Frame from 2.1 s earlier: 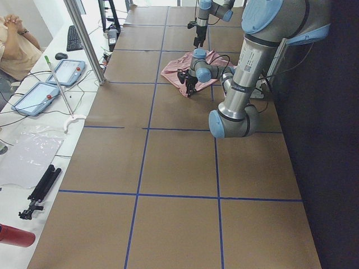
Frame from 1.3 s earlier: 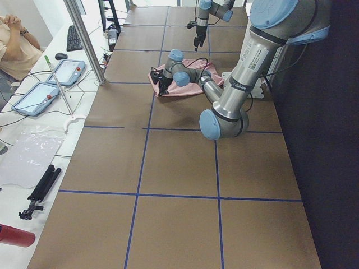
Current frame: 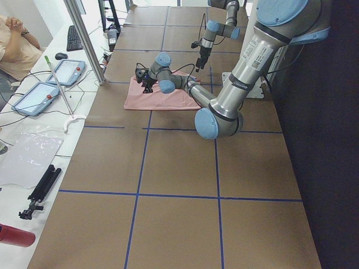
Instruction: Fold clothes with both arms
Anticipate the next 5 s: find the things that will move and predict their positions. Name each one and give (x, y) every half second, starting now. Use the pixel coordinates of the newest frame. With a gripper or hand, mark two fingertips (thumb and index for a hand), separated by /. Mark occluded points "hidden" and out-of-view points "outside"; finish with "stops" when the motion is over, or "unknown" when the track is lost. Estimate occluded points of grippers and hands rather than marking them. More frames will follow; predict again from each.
hand on the left: (17, 24)/(20, 21) (18, 24)/(20, 21) (18, 24)/(20, 21) (18, 24)/(20, 22) (18, 25)/(20, 22) (18, 25)/(20, 22) (17, 23)/(18, 20) (10, 17)/(11, 14) (4, 12)/(4, 8) stops
robot's left gripper: (143, 94)/(142, 88) (147, 93)/(145, 87) (147, 93)/(146, 87) (147, 93)/(146, 87) (147, 92)/(146, 86) (147, 92)/(146, 86) (156, 91)/(154, 85) (183, 90)/(181, 85) (195, 98)/(189, 90) (201, 108)/(194, 98) (201, 110)/(196, 103)
robot's right gripper: (197, 71)/(201, 69) (196, 79)/(200, 77) (194, 82)/(199, 80) (193, 82)/(197, 80) (192, 82)/(196, 81) (194, 82)/(194, 82) (194, 80)/(194, 80) stops

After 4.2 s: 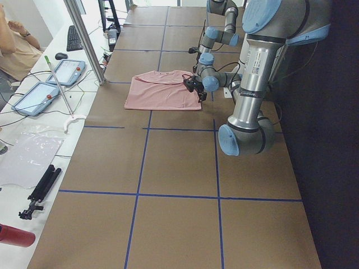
pink shirt: (164, 91) (164, 91) (164, 91) (164, 91) (164, 91) (164, 91) (163, 91) (162, 90) (158, 88) (155, 86) (154, 86)
robot's left gripper: (198, 101)/(191, 92) (201, 109)/(195, 100) (201, 110)/(197, 104) (203, 111)/(199, 106) (201, 108)/(201, 108) (203, 97)/(203, 97) (197, 84)/(197, 84) (166, 85)/(166, 84) (152, 95)/(152, 95) (130, 107)/(129, 104) (133, 108)/(132, 96)
robot's right gripper: (195, 79)/(195, 79) (195, 79)/(195, 79) (195, 79)/(195, 79) (195, 79)/(195, 79) (194, 79)/(195, 79) (197, 75)/(197, 75) (196, 65)/(197, 65) (169, 67)/(169, 67) (150, 72)/(150, 72) (133, 72)/(137, 71) (126, 62)/(135, 60)

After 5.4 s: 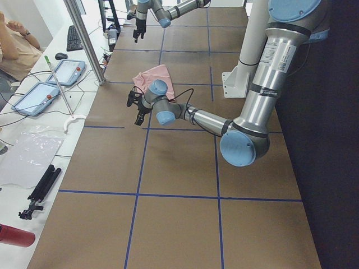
hand on the left: (2, 16)/(1, 13) (2, 15)/(1, 11) (2, 14)/(1, 10) outside outside outside outside (5, 13)/(5, 9) (6, 19)/(8, 18) (7, 26)/(11, 26) (12, 30)/(15, 29)
robot's left gripper: (136, 125)/(139, 112) (131, 160)/(139, 146) (124, 180)/(137, 165) (143, 179)/(152, 161) (155, 180)/(163, 162) (163, 188)/(170, 169) (160, 185)/(168, 167) (162, 193)/(169, 174) (164, 195)/(170, 175) (166, 195)/(172, 176) (167, 190)/(173, 171)
robot's right gripper: (137, 43)/(143, 39) (154, 20)/(155, 15) (169, 10)/(169, 5) (172, 11)/(172, 6) (177, 13)/(176, 8) (180, 13)/(179, 8) (180, 11)/(180, 7) stops

